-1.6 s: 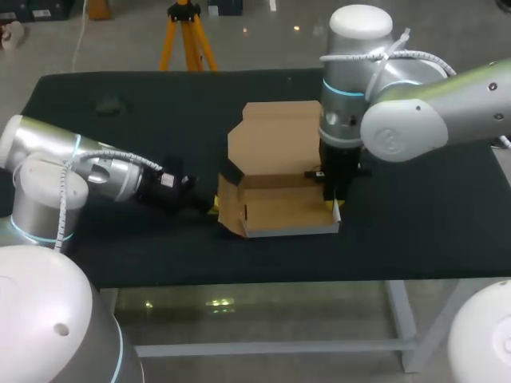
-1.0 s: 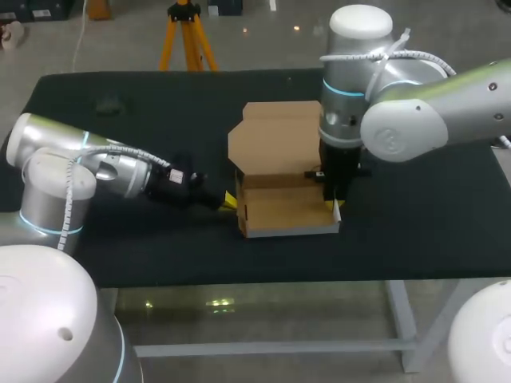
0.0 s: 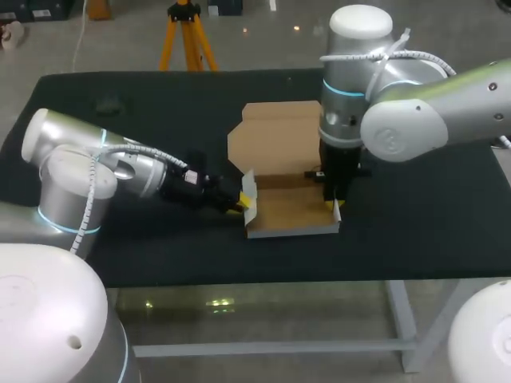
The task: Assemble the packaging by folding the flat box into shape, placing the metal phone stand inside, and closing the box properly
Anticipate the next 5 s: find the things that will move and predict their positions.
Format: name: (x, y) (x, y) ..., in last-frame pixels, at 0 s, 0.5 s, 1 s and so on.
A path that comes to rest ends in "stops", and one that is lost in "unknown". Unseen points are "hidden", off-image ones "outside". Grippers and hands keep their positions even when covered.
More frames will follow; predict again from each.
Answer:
robot's right gripper: (337, 204) (337, 204) (337, 204) (337, 204) (337, 204) (338, 204) (338, 204) (338, 204) (338, 203) (338, 195) (359, 190)

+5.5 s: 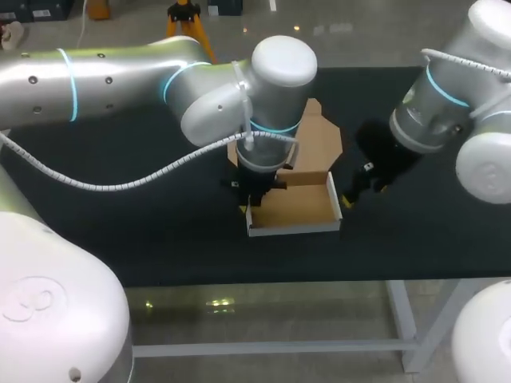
cardboard box: (287, 167) (284, 168) (275, 171) stops
robot's left gripper: (247, 206) (242, 206) (232, 207) (230, 208) (230, 206) (231, 204) (226, 198) (206, 197) (179, 205) (158, 205) (141, 195)
robot's right gripper: (366, 193) (381, 206) (396, 215) (393, 215) (392, 215) (392, 215) (394, 212) (401, 202) (412, 193) (427, 188) (437, 182)

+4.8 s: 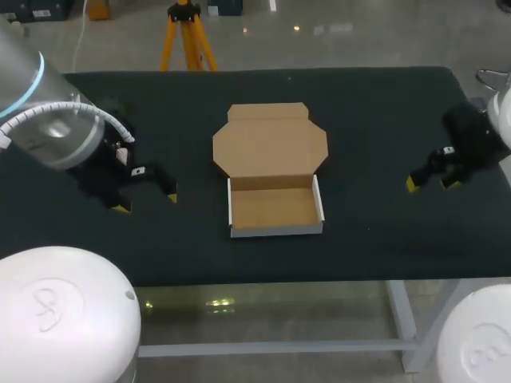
robot's left gripper: (148, 199) (131, 194) (124, 194) (122, 195) (121, 196) (129, 187) (137, 179) (138, 177) (136, 175) (125, 167) (122, 162)
robot's right gripper: (432, 184) (440, 180) stops

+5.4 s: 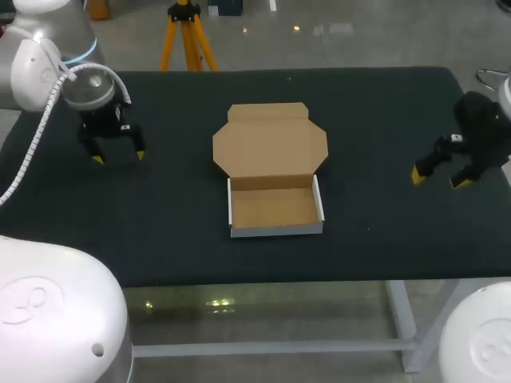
robot's left gripper: (120, 155) (119, 144) (116, 136) (113, 134) (109, 133) (109, 131) (109, 127) (109, 125) (109, 123) stops

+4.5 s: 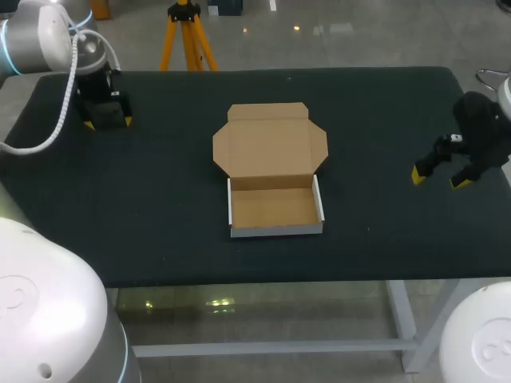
robot's left gripper: (109, 121) (108, 119) (108, 116) (108, 113) (108, 111) (108, 108) (107, 106) (107, 105) (107, 105) (107, 104) (104, 100)

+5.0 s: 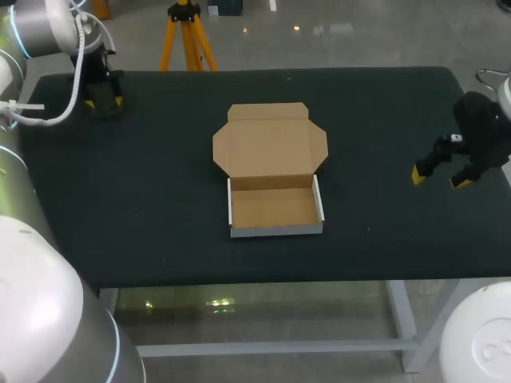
dark metal phone stand: (105, 102) (102, 103) (103, 107) (108, 112) (114, 123) (120, 134) (139, 145) (167, 155) (194, 166) (223, 179) (251, 191)
robot's left gripper: (104, 100) (103, 100) (103, 104) (109, 109) (116, 118) (121, 133) (135, 139) (158, 140) (198, 161) (244, 184) (265, 189)
robot's right gripper: (439, 179) (438, 176) (429, 172) (424, 182) (426, 185) (422, 188) (417, 192) stops

